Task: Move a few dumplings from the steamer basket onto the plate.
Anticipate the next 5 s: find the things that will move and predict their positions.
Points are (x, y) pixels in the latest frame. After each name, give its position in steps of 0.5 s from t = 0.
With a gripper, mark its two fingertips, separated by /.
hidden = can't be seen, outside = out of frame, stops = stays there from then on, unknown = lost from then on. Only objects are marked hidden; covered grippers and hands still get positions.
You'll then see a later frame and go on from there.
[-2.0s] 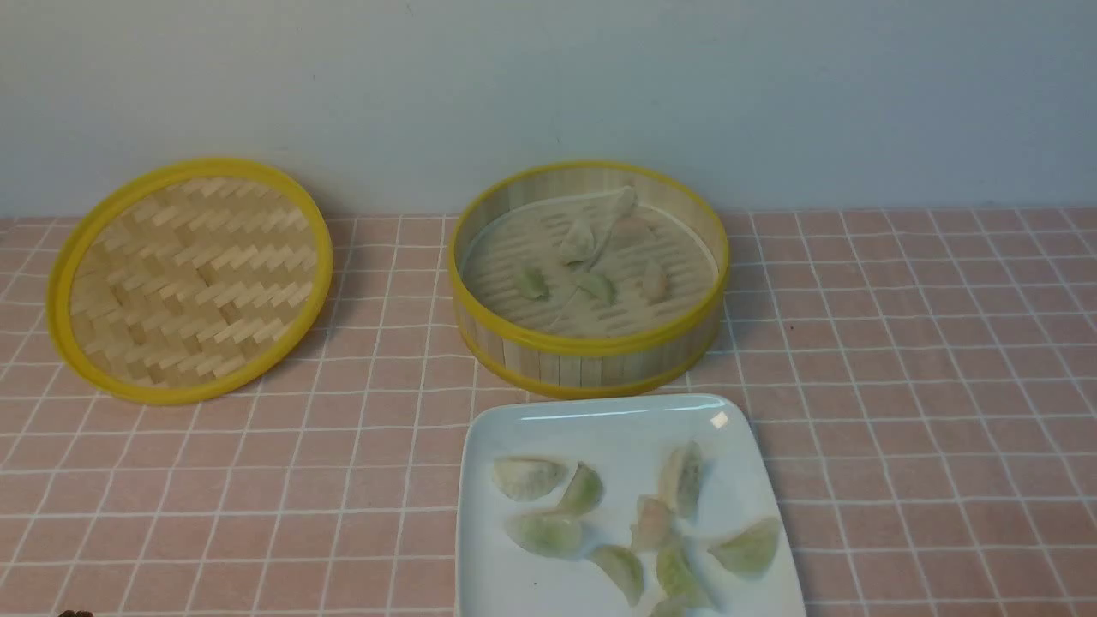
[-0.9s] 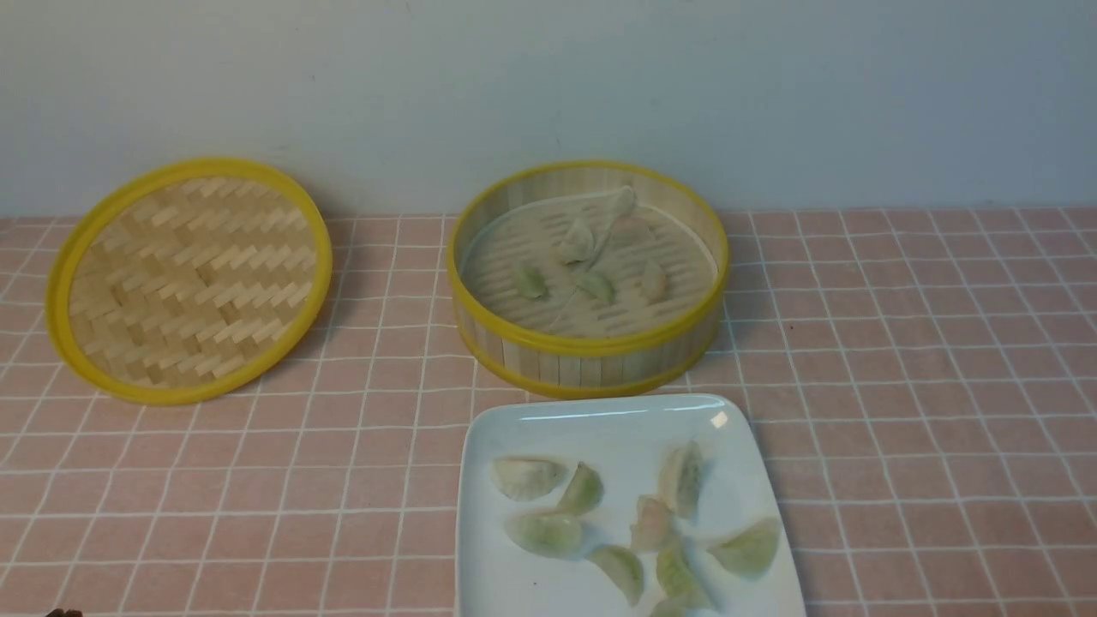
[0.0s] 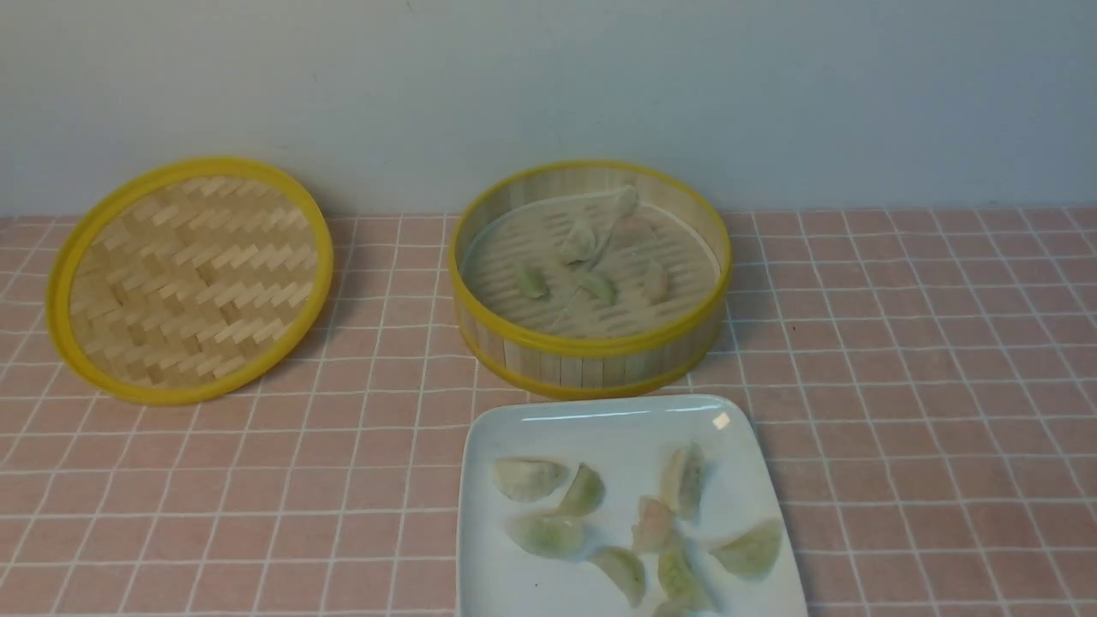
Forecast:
green dumpling: (533, 283) (533, 283) (533, 283) (533, 283) (533, 283) (504, 216) (519, 447) (561, 574) (569, 601) stops
robot's left gripper: outside (233, 345)/(233, 345) (470, 256)/(470, 256) (516, 251)/(529, 255) (513, 274)/(546, 284) (492, 212)/(511, 218) (513, 431)/(533, 442) (543, 581)/(568, 605) (505, 433)/(510, 436) (367, 263)/(367, 263) (251, 316)/(251, 316)
robot's right gripper: outside outside outside outside outside outside (1095, 377)/(1095, 377) (1081, 345)/(1082, 345) (905, 183)/(906, 183) (677, 221)/(692, 217) (636, 289)/(662, 281)

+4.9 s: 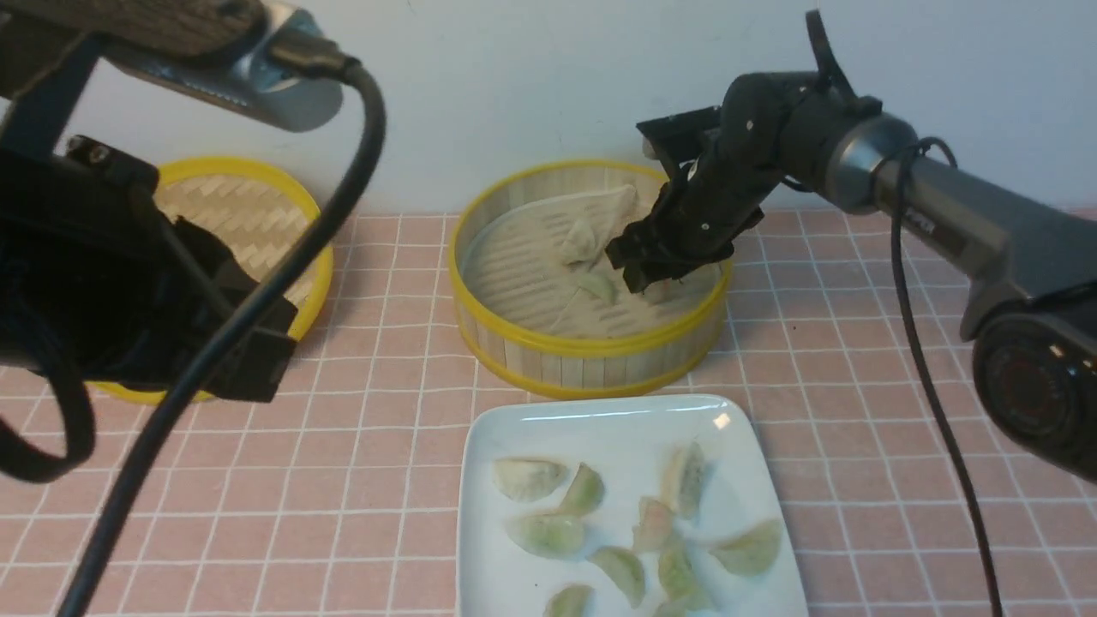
pale pink dumpling: (656, 283) (682, 212) (668, 309) (646, 432) stops
robot's left gripper: (276, 325)/(276, 325) (213, 304)/(213, 304) (172, 298)/(172, 298) (178, 286)/(178, 286) (192, 245)/(192, 245) (227, 176)/(227, 176) (114, 268)/(114, 268) outside outside outside outside
robot's right gripper: (633, 279)/(668, 268) (646, 179)/(665, 174) (660, 429)/(681, 423) (631, 393)/(684, 376) (984, 125)/(984, 124) outside outside stops

